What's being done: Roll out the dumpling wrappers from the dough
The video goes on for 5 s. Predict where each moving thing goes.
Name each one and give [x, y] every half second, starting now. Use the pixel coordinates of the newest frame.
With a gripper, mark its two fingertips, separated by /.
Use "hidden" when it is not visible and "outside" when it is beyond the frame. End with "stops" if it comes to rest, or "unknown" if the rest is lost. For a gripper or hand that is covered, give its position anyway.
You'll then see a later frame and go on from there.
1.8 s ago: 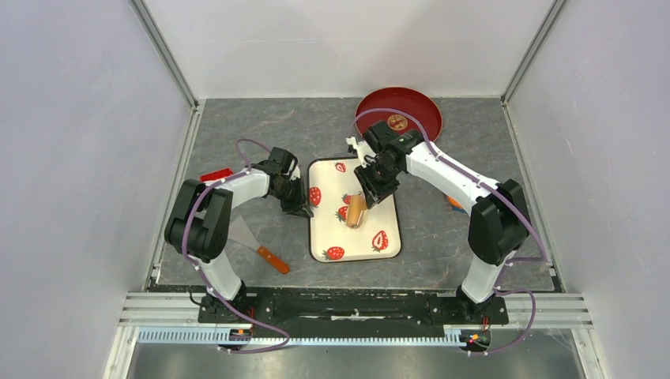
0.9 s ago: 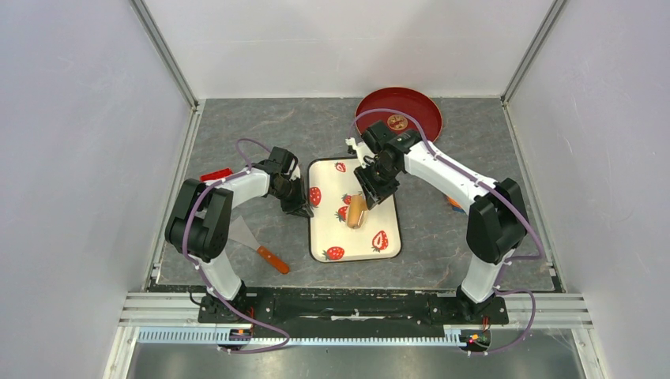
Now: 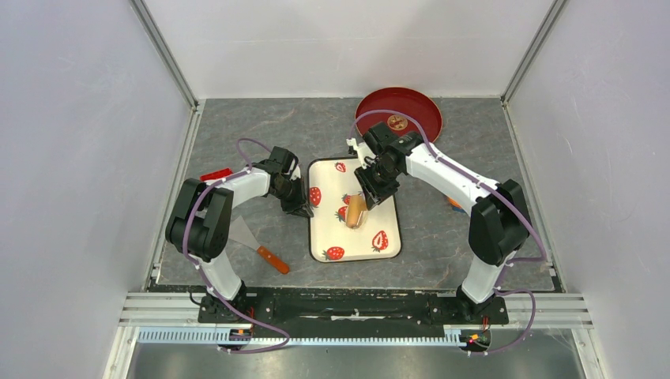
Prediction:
wooden dough roller: [365, 204] [364, 204] [362, 203] [361, 203] [360, 203] [356, 202] [344, 203] [332, 204] [352, 187] [395, 173] [422, 187]
robot's right gripper: [369, 210]/[376, 206] [368, 209]/[374, 206] [367, 209]/[373, 205] [365, 209]/[372, 206] [364, 209]/[370, 206] [362, 209]/[369, 206] [354, 208]/[360, 204] [338, 207]/[344, 203] [353, 191]/[359, 187] [399, 176]/[407, 174] [420, 193]/[427, 193]

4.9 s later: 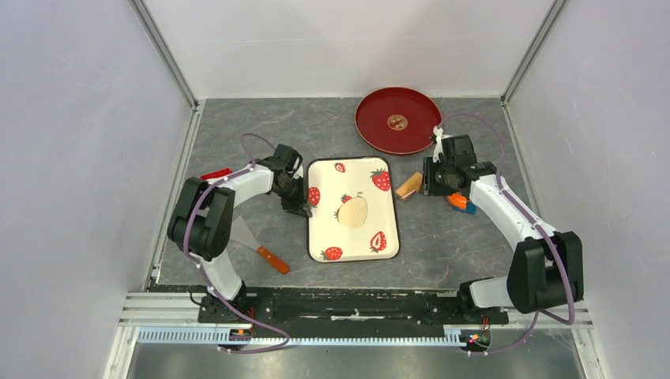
strawberry-print tray: [352, 209] [351, 215] [349, 221] [348, 224] [347, 225] [343, 210] stops
pale dough: [353, 213] [351, 218] [349, 223] [347, 227] [346, 228] [337, 212] stops
wooden dough roller: [421, 184] [428, 196] [434, 208] [439, 216] stops
robot's left gripper: [310, 215]/[310, 215] [308, 212]/[308, 212] [310, 210]/[310, 210] [311, 186]/[319, 190] [327, 179]/[335, 180] [325, 173]/[332, 173] [323, 174]/[331, 175] [322, 180]/[330, 180] [320, 188]/[329, 188] [320, 190]/[329, 190] [295, 193]/[304, 189]
robot's right gripper: [420, 191]/[428, 191] [420, 198]/[433, 198] [413, 203]/[441, 200] [376, 189]/[399, 178] [377, 189]/[392, 182] [390, 188]/[390, 188] [392, 195]/[407, 191] [418, 149]/[441, 150] [445, 159]/[454, 161] [447, 166]/[449, 166] [447, 163]/[448, 163]

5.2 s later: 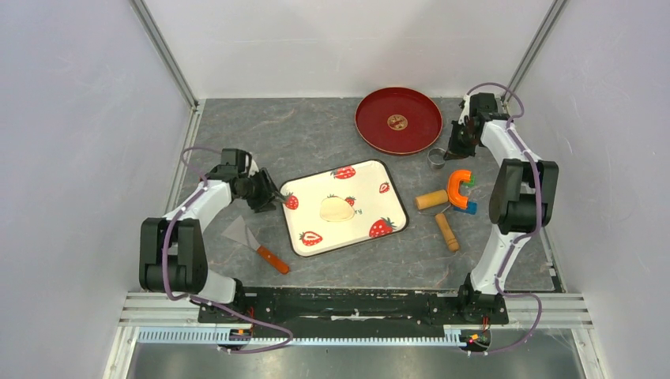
metal ring cutter: [437, 158] [416, 161] [387, 188] [355, 194] [345, 198] [346, 204] stops
robot's left gripper: [277, 207]/[286, 201] [286, 217]/[290, 214] [295, 214]/[296, 213] [295, 214]/[296, 213] [295, 214]/[296, 213] [295, 214]/[296, 213] [288, 214]/[294, 212] [301, 190]/[309, 188] [335, 196]/[341, 194] [337, 200]/[341, 199] [338, 203]/[338, 203]
robot's right gripper: [446, 157]/[446, 158] [425, 160]/[425, 160] [396, 184]/[396, 184] [362, 188]/[362, 188] [351, 192]/[351, 191] [353, 197]/[353, 197] [350, 200]/[357, 198] [347, 197]/[361, 191] [358, 194]/[367, 195] [356, 199]/[360, 199] [355, 202]/[355, 202]

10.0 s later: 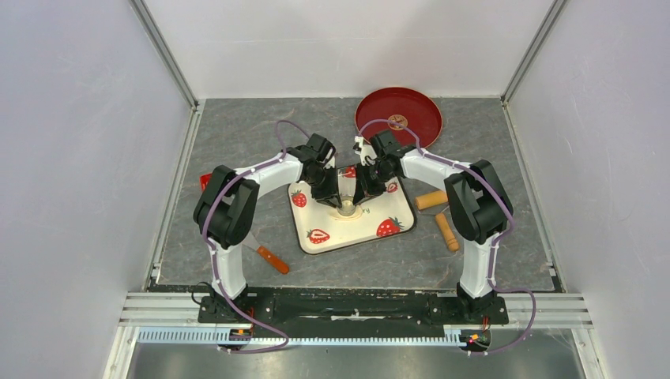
robot's left gripper: [337, 206]/[340, 205] [334, 198]/[343, 197] [336, 194]/[343, 193] [336, 200]/[340, 200] [339, 203]/[339, 203] [339, 203]/[339, 203] [337, 190]/[345, 188] [319, 200]/[328, 196] [291, 206]/[299, 199] [295, 216]/[300, 211] [297, 215]/[300, 213]
robot's right gripper: [355, 203]/[357, 202] [355, 200]/[365, 198] [353, 193]/[365, 192] [358, 203]/[364, 203] [357, 203]/[358, 203] [357, 203]/[358, 203] [348, 188]/[361, 188] [370, 194]/[381, 196] [375, 207]/[382, 209] [367, 211]/[372, 213] [363, 211]/[366, 212]

